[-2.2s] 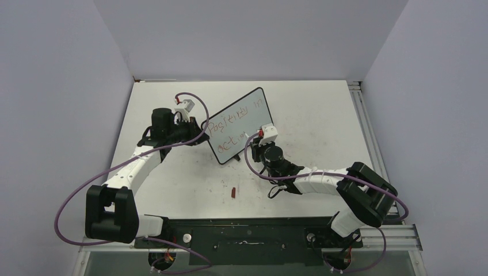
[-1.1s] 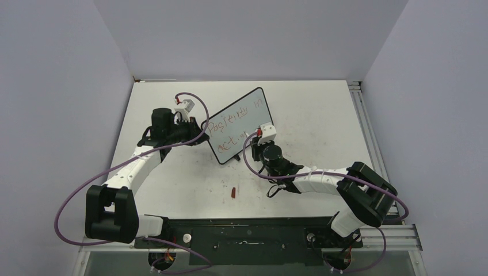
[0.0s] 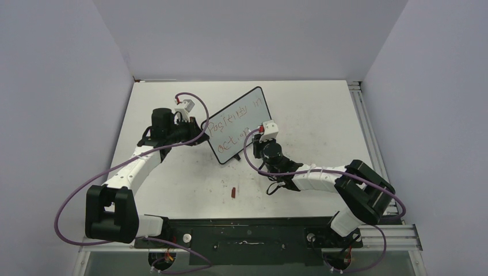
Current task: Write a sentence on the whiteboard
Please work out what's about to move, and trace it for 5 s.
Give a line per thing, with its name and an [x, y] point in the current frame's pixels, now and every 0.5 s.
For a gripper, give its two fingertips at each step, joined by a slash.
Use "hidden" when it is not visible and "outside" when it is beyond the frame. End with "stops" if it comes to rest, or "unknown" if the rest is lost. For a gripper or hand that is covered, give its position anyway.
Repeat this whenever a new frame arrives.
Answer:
white marker pen: [254, 136] [255, 138] [258, 141] [260, 141] [260, 141] [261, 141] [262, 141] [274, 147] [286, 152] [293, 157] [295, 159]
robot's left gripper: [207, 136]/[209, 136] [207, 136]/[209, 137] [207, 136]/[209, 137] [207, 136]/[209, 137] [207, 136]/[209, 137] [207, 136]/[209, 137] [207, 137]/[209, 137] [201, 135]/[211, 136] [200, 137]/[214, 142] [224, 186]/[237, 192] [230, 196]/[241, 199]
robot's right gripper: [254, 139]/[257, 138] [255, 142]/[258, 141] [258, 145]/[261, 144] [260, 142]/[263, 141] [258, 141]/[262, 140] [258, 141]/[262, 140] [262, 140]/[265, 139] [284, 136]/[288, 136] [289, 147]/[293, 147] [294, 159]/[297, 159] [295, 161]/[299, 160]

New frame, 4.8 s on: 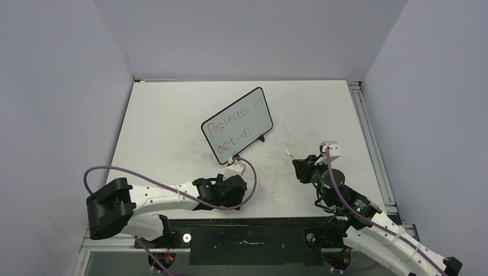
white marker pen: [294, 159] [296, 159] [295, 160] [285, 158] [272, 160] [259, 172] [254, 179] [253, 180] [252, 183] stops
red marker cap: hidden hidden hidden hidden [227, 165] [231, 180] [233, 188] stops
robot's left gripper: [227, 196]/[239, 200] [231, 195]/[240, 197] [231, 194]/[235, 195] [230, 189]/[233, 190] [224, 168]/[226, 170] [227, 187]/[228, 189] [229, 189]/[230, 192] stops
robot's right gripper: [294, 160]/[297, 160] [296, 161]/[299, 161] [295, 162]/[299, 162] [292, 163]/[295, 163] [273, 161]/[276, 160] [262, 170]/[263, 168] [263, 176]/[264, 175] [262, 178]/[263, 176] stops

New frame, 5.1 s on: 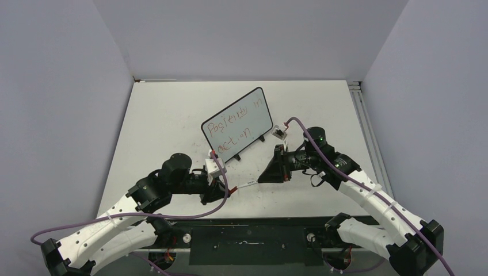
white marker pen: [250, 184] [247, 189] [246, 194] [245, 196] [244, 199] [241, 202] [252, 193] [277, 174] [281, 175] [285, 176] [288, 176]
red marker cap: [233, 191] [234, 194] [234, 198] [233, 201] [232, 204] [230, 207] [241, 196] [268, 172] [274, 168] [280, 165] [284, 162]
robot's left gripper: [229, 191]/[230, 194] [231, 194]/[231, 197] [229, 198]/[230, 201] [229, 201]/[229, 203] [228, 203]/[229, 205] [228, 205]/[229, 208] [228, 171]/[237, 186] [184, 143]/[203, 148] [165, 147]/[188, 146] [155, 147]/[179, 143] [147, 147]/[172, 140]
robot's right gripper: [258, 180]/[259, 179] [254, 188]/[254, 186] [251, 191]/[251, 190] [249, 194]/[249, 192] [248, 197]/[248, 195] [246, 199]/[247, 197] [253, 184]/[255, 182] [282, 176]/[286, 175] [284, 173]/[296, 174] [286, 159]/[308, 161] [319, 144]/[342, 153]

